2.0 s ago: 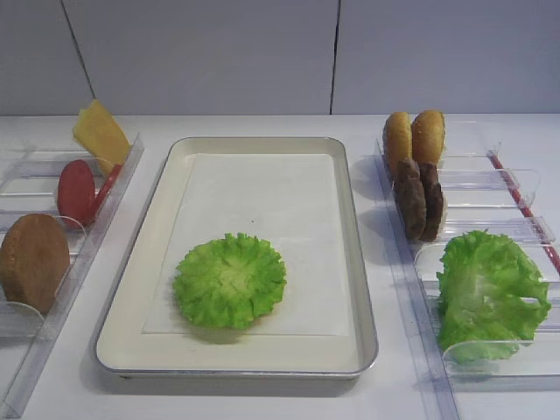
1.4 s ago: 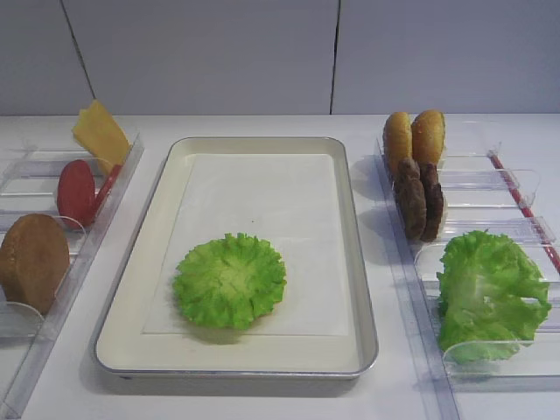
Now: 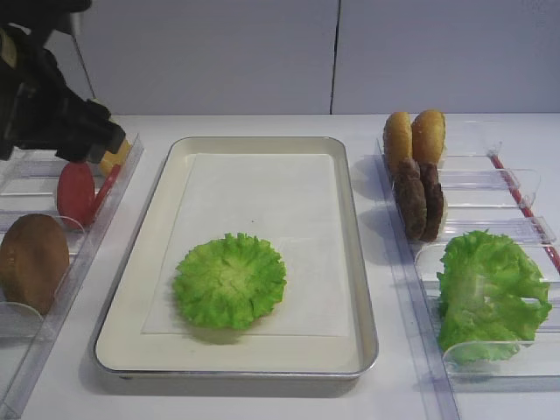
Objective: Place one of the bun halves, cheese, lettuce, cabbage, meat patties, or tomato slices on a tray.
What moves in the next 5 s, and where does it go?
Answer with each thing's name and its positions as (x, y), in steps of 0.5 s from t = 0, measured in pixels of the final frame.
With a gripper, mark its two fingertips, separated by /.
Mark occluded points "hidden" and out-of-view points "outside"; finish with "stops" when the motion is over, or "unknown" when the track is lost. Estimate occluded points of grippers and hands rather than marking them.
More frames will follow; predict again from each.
red tomato slice: (102, 194) (102, 194) (102, 194) (101, 194) (92, 182) (96, 128) (153, 175) (200, 220) (212, 254) (220, 250) (226, 259)
robot's left gripper: (51, 139)/(99, 158) (87, 166)/(127, 184) (105, 183)/(141, 199) (113, 186)/(133, 194) (107, 181)/(111, 183) (96, 96)/(101, 98) (185, 162)/(189, 162) (202, 195)/(204, 193) (220, 235)/(222, 234) (222, 222)/(224, 220) (230, 235)/(232, 234)

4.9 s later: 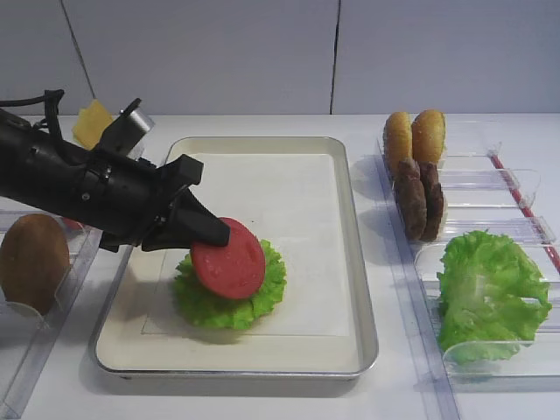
red tomato slice: (227, 258) (221, 263) (218, 266) (216, 270) stops
robot's left gripper: (230, 236)/(233, 234) (222, 242)/(225, 241) (208, 248)/(238, 232) (206, 249)/(241, 231) (199, 245)/(235, 230) (195, 220)/(230, 213) (99, 155)/(138, 169) outside outside outside outside

